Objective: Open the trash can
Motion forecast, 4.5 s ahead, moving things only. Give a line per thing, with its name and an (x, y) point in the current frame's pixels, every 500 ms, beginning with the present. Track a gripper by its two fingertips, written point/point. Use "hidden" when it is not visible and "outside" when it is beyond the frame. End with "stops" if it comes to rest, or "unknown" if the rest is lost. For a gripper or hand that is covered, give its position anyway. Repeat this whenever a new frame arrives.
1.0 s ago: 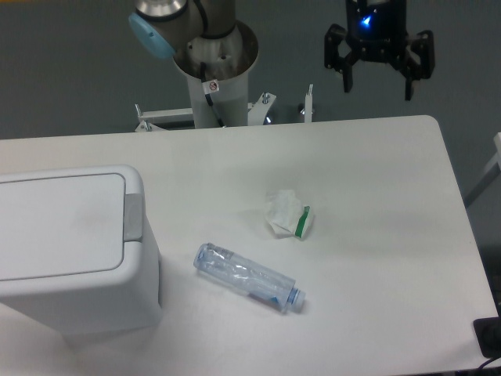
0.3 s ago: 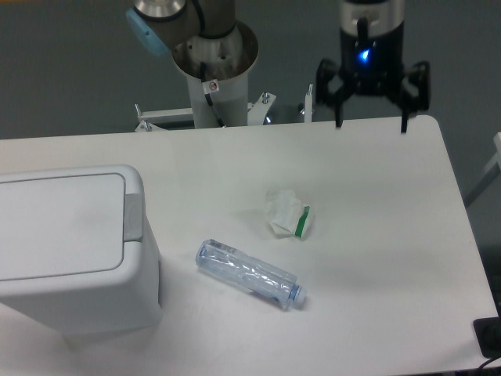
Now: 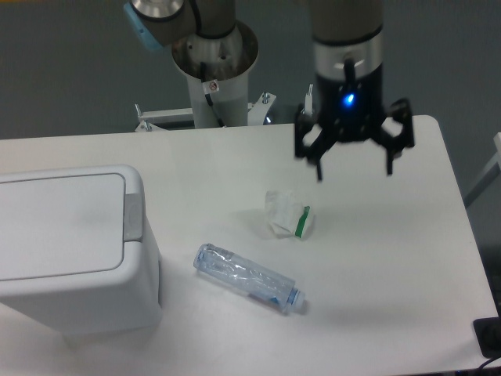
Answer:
white trash can lid: (59, 226) (59, 226) (59, 226) (59, 226) (59, 226) (59, 226) (59, 226) (39, 227) (19, 227) (4, 227)
gripper: (384, 180)/(321, 188) (251, 223)/(185, 223) (206, 225)/(144, 224) (202, 226)/(142, 225) (198, 227)/(138, 225) (198, 226)/(138, 225) (198, 227)/(139, 225) (198, 226)/(139, 225) (217, 223)/(150, 218) (306, 199)/(242, 198)

